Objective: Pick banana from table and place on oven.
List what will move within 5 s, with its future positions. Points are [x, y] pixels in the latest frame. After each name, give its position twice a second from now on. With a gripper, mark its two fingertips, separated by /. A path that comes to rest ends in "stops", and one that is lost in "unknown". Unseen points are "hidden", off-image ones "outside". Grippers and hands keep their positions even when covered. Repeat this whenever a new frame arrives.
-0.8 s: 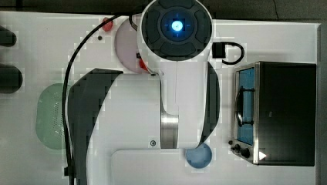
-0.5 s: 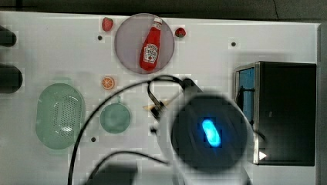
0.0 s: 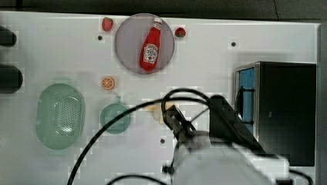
peeled yellow banana: [160, 110] [160, 110] [160, 110] [160, 110] [160, 110] [161, 108] [162, 107] hidden [197, 102] [246, 107] [272, 115]
gripper: [202, 151]/[177, 117] [189, 124]/[171, 102] [181, 118]/[167, 99] [177, 120]/[163, 104] [175, 123]/[163, 108] [170, 111]/[164, 105] [169, 114]/[164, 108] [173, 110]/[167, 103] [192, 106]/[185, 95] [270, 111]/[264, 102] [299, 128]/[292, 121]

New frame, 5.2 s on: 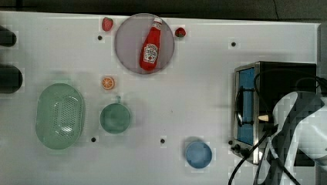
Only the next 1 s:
gripper: [299, 125]/[290, 117] [311, 116]/[288, 100] [320, 124]/[291, 107]

